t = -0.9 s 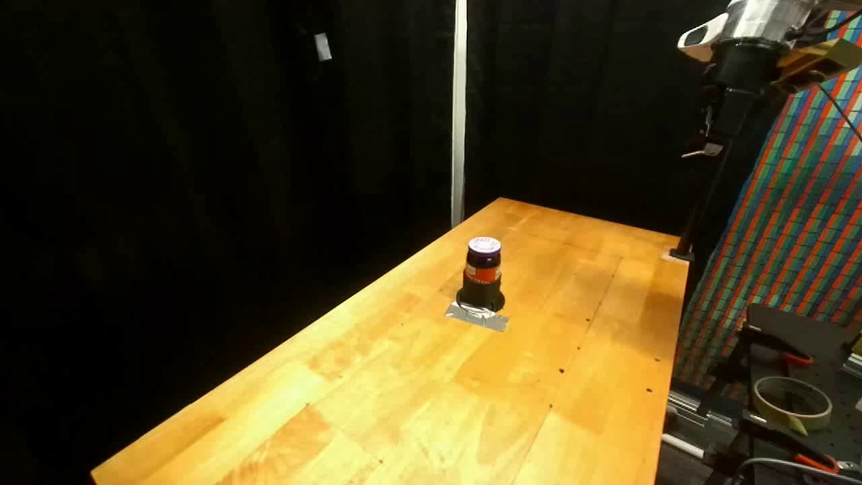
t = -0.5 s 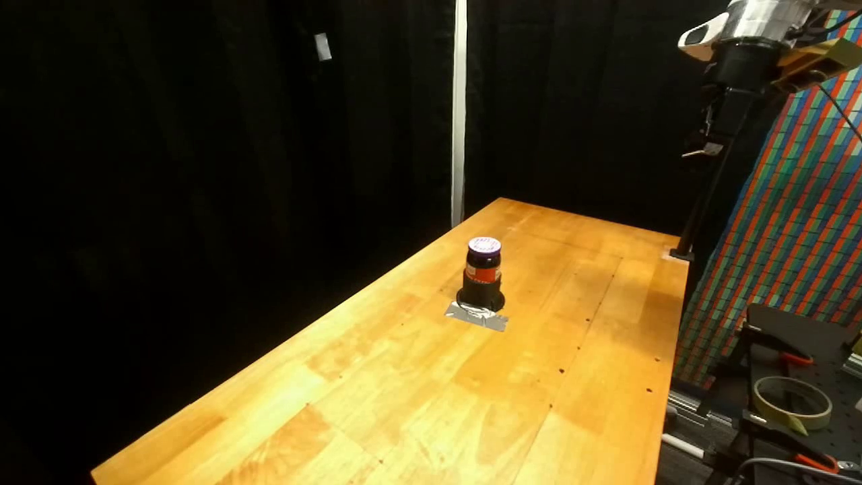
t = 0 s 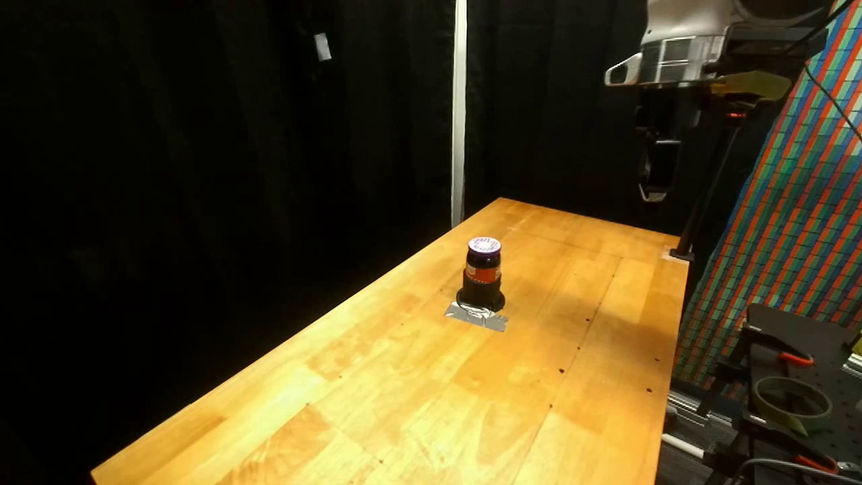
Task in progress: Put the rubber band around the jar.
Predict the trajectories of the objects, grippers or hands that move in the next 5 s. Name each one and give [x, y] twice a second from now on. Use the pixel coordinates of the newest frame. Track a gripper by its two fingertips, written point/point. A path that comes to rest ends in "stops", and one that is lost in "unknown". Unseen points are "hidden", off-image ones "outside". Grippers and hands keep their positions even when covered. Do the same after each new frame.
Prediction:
thin rubber band: [645, 193] [546, 218] [490, 229] [470, 237] [469, 252] [469, 253] [467, 248] [466, 243] [469, 246] [474, 253] [477, 256]
gripper: [645, 198]/[651, 214] [550, 216]/[542, 237] [487, 221]/[472, 240] [478, 227]/[463, 247] [476, 244]/[461, 264] [477, 245]/[460, 264] [477, 241]/[459, 259] [474, 235]/[455, 252] [480, 243]/[461, 260] [486, 247]/[467, 265] [486, 251]/[467, 269]

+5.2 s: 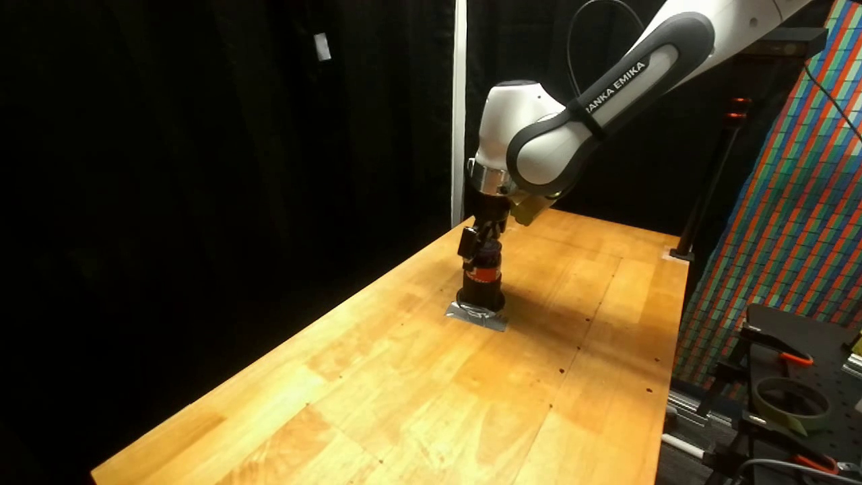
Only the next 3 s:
thin rubber band: [478, 257] [484, 259] [495, 260] [495, 261] [494, 258] [493, 256] [487, 255]
gripper: [488, 252]/[469, 269] [502, 254]/[482, 271] [524, 263]/[504, 280] [521, 267]/[509, 277] [516, 265]/[516, 266] [517, 255]/[517, 255] [516, 248]/[516, 248]

